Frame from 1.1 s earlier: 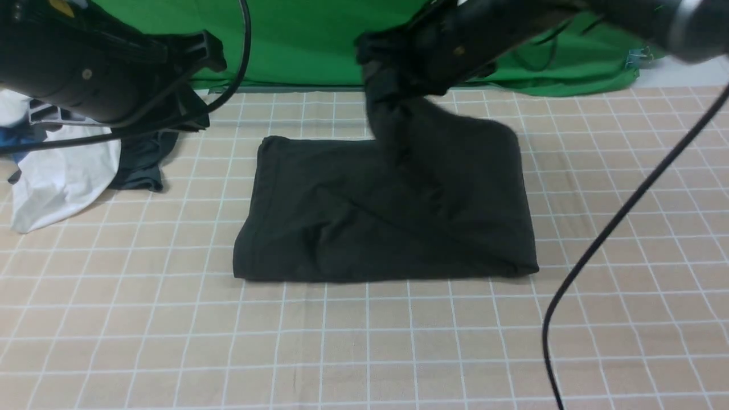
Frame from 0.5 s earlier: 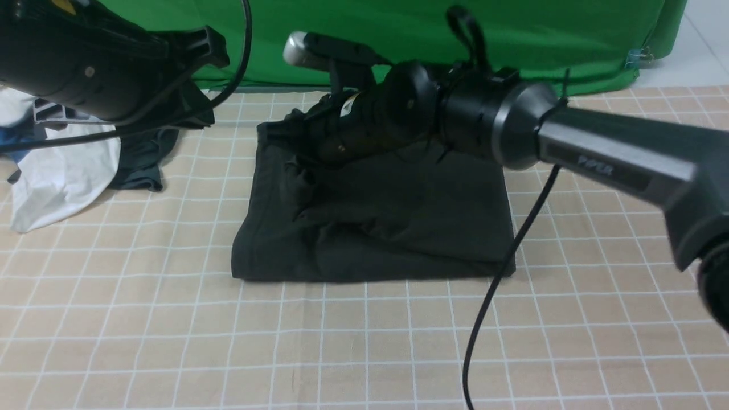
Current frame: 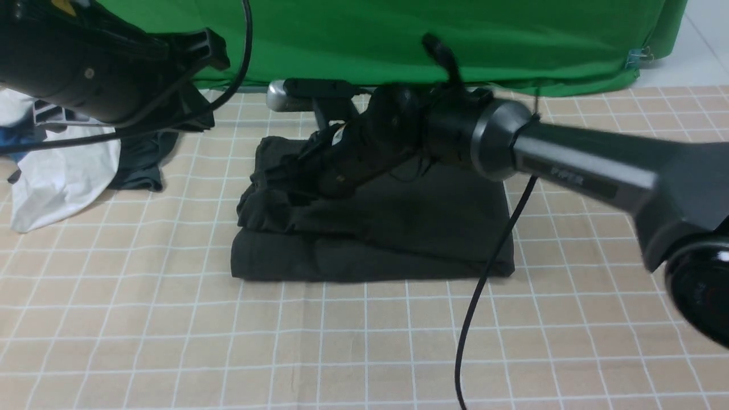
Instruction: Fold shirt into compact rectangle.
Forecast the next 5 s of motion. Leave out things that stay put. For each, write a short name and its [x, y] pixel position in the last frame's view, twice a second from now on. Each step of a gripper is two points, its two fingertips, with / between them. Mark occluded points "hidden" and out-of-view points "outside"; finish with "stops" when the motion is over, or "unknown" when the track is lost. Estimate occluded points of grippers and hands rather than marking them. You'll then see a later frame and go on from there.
dark gray shirt: [375, 208] [375, 208] [375, 208] [375, 208] [375, 208] [375, 208] [390, 217] [416, 230] stops
robot's left gripper: [196, 113]/[197, 113] [266, 166]/[267, 166] [293, 219]/[294, 219] [274, 214]/[275, 214] [216, 162]/[217, 161] [165, 285]/[166, 284] [142, 309]/[144, 308] [135, 321]/[137, 321] [109, 312]/[110, 312] [116, 185]/[118, 184] [106, 154]/[108, 153]
robot's right gripper: [283, 178]/[310, 177] [493, 113]/[496, 113] [474, 208]/[477, 208] [502, 235]/[506, 235] [514, 216]/[556, 214] [488, 257]/[514, 255] [520, 249]/[527, 247] [551, 256]/[583, 247] outside outside outside

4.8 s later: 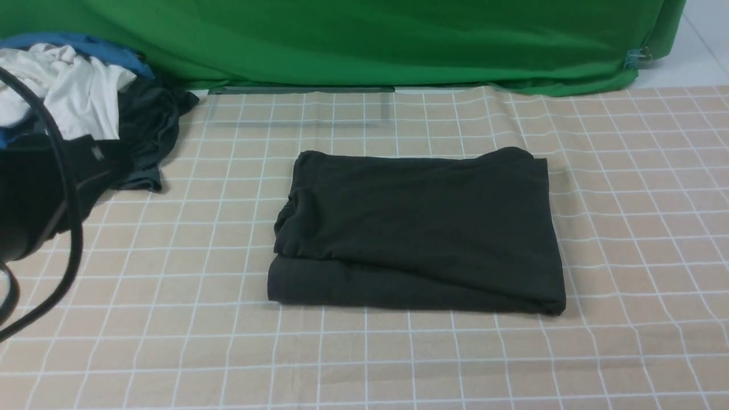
robot's left gripper: [110, 154]/[111, 153] [104, 148]/[105, 148] [80, 156]/[82, 155] [39, 343]/[40, 343] [35, 351]/[37, 351] stops

